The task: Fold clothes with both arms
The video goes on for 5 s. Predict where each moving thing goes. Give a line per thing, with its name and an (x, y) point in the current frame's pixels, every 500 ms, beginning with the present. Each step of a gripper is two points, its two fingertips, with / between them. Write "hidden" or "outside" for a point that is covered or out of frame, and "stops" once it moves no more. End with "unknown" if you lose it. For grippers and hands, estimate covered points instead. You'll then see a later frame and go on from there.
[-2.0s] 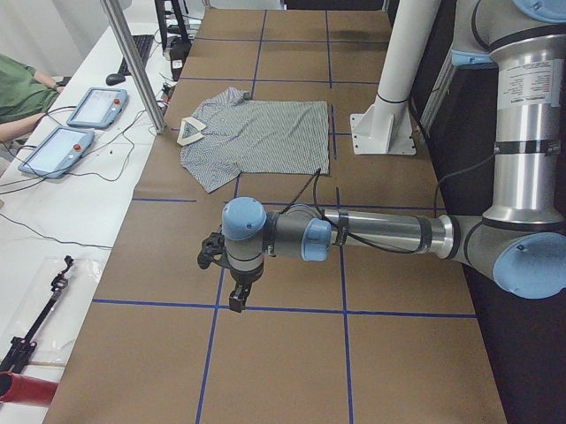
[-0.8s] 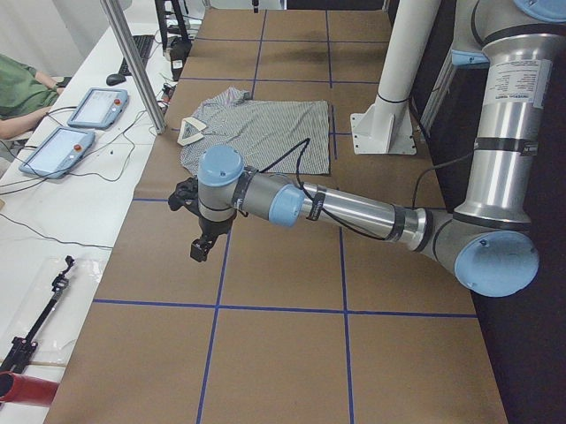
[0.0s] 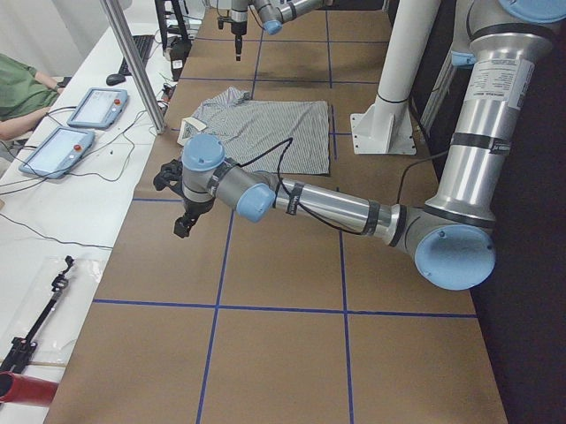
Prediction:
robot's right gripper: (236, 68)/(237, 60) (231, 85)/(233, 76) (231, 91)/(233, 82) (232, 92)/(233, 83) (232, 91)/(233, 88) (231, 89)/(231, 89) (228, 88)/(228, 87) (221, 93)/(221, 93) (223, 108)/(223, 108) (222, 114)/(223, 107) (218, 104)/(220, 94)

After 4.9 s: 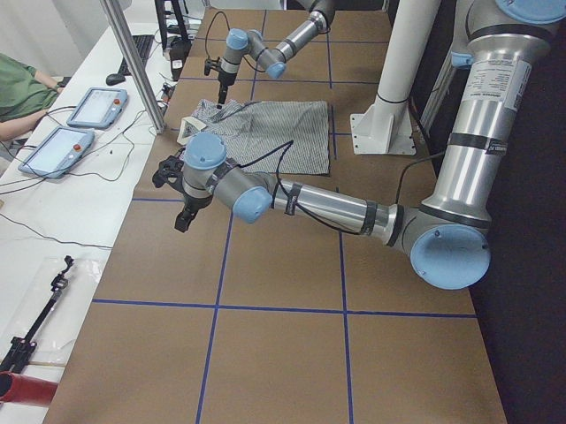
robot's left gripper: (184, 227)/(201, 203) (183, 219)/(199, 195) (183, 217)/(199, 193) (183, 217)/(199, 193) (183, 217)/(199, 193) (183, 217)/(199, 193) (186, 215)/(200, 191) (202, 195)/(208, 173) (210, 193)/(212, 175) (210, 195)/(211, 178) (207, 196)/(209, 181)
robot's right gripper: (218, 106)/(220, 96) (224, 103)/(226, 93) (229, 106)/(231, 97) (231, 105)/(231, 105) (233, 106)/(233, 106) (241, 115)/(241, 112) (245, 117)/(244, 108) (241, 96)/(245, 87) (245, 65)/(247, 55) (248, 59)/(250, 49) (249, 59)/(250, 50)

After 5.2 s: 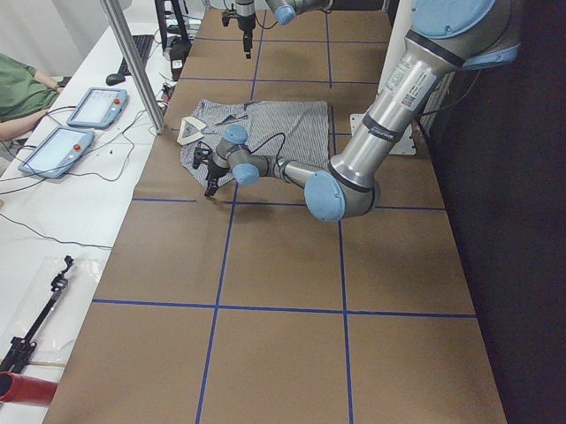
robot's left gripper: (207, 196)/(209, 182) (207, 193)/(209, 184) (210, 176)/(210, 176) (209, 147)/(209, 146) (207, 142)/(207, 140) (212, 140)/(211, 125) (233, 140)/(232, 123) (253, 143)/(253, 125) (256, 146)/(257, 128) stops
robot's right gripper: (249, 59)/(250, 50) (249, 60)/(250, 50) (249, 60)/(251, 51) (250, 61)/(252, 51) (251, 62)/(253, 53) (253, 64)/(254, 54) (272, 75)/(274, 66) (304, 97)/(307, 89) (318, 107)/(321, 97) stops

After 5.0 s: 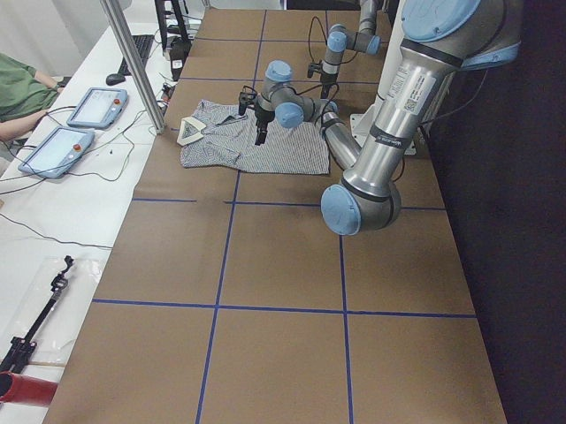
striped polo shirt: (256, 137) (256, 137) (256, 137) (256, 136) (256, 136) (256, 136) (256, 136) (256, 136) (258, 135) (259, 134) (274, 132)
robot's left gripper: (257, 145)/(258, 127) (257, 145)/(258, 127) (258, 145)/(258, 128) (281, 159)/(278, 142) (315, 169)/(308, 153) (326, 173)/(318, 158) (327, 178)/(319, 163) (327, 179)/(320, 166) (325, 174)/(324, 172) (328, 168)/(328, 168) (340, 153)/(340, 153)
robot's right gripper: (321, 109)/(324, 99) (322, 108)/(323, 103) (323, 104)/(323, 103) (321, 98)/(321, 98) (321, 98)/(321, 98) (321, 98)/(321, 98) (320, 98)/(320, 97) (320, 97)/(320, 97) (320, 96)/(320, 96) (320, 95)/(320, 95) (329, 86)/(329, 86)

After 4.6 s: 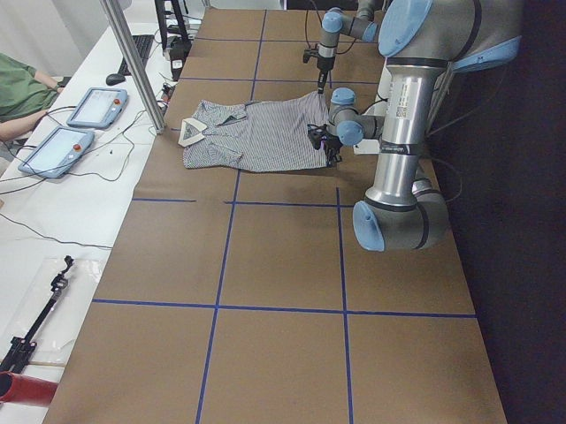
striped polo shirt: (259, 134) (280, 131) (290, 130) (280, 132) (272, 134) (266, 135) stops
robot's left gripper: (330, 166)/(329, 165) (348, 147)/(348, 147) (367, 131)/(367, 131) (338, 129)/(338, 128) (297, 134)/(297, 133) (256, 143)/(256, 143) (237, 165)/(237, 164) (235, 170)/(235, 170) (237, 163)/(237, 163) (236, 161)/(235, 153) (230, 162)/(227, 144)
robot's right gripper: (320, 94)/(320, 94) (336, 82)/(336, 82) (350, 70)/(350, 70) (316, 75)/(316, 75) (275, 74)/(275, 74) (245, 83)/(245, 83) (233, 91)/(233, 91) (233, 92)/(233, 92) (233, 93)/(233, 93) (237, 98)/(237, 92) (248, 96)/(248, 87)

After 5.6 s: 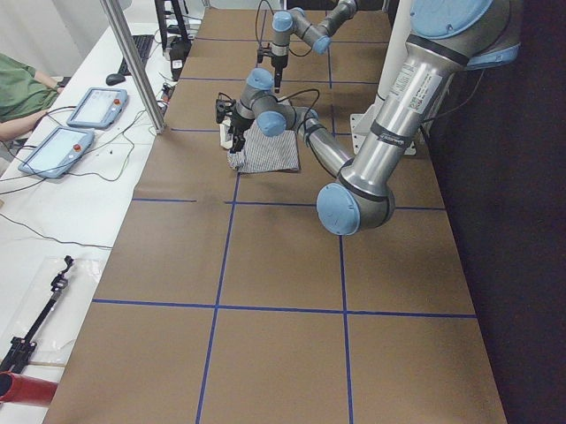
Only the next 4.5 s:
striped polo shirt: (263, 136) (263, 136) (263, 136) (263, 136) (268, 132) (281, 125) (293, 117) stops
robot's left gripper: (233, 152)/(231, 134) (235, 150)/(233, 132) (236, 149)/(234, 131) (236, 150)/(234, 131) (236, 149)/(234, 131) (238, 146)/(237, 128) (247, 143)/(245, 124) (267, 144)/(264, 126) (312, 150)/(304, 136) (321, 153)/(312, 140)
robot's right gripper: (279, 95)/(280, 85) (288, 103)/(288, 92) (289, 105)/(288, 95) (288, 104)/(288, 100) (288, 101)/(288, 100) (306, 91)/(306, 91) (336, 87)/(336, 86) (338, 86)/(339, 78) (325, 84)/(326, 76) (321, 83)/(323, 75)

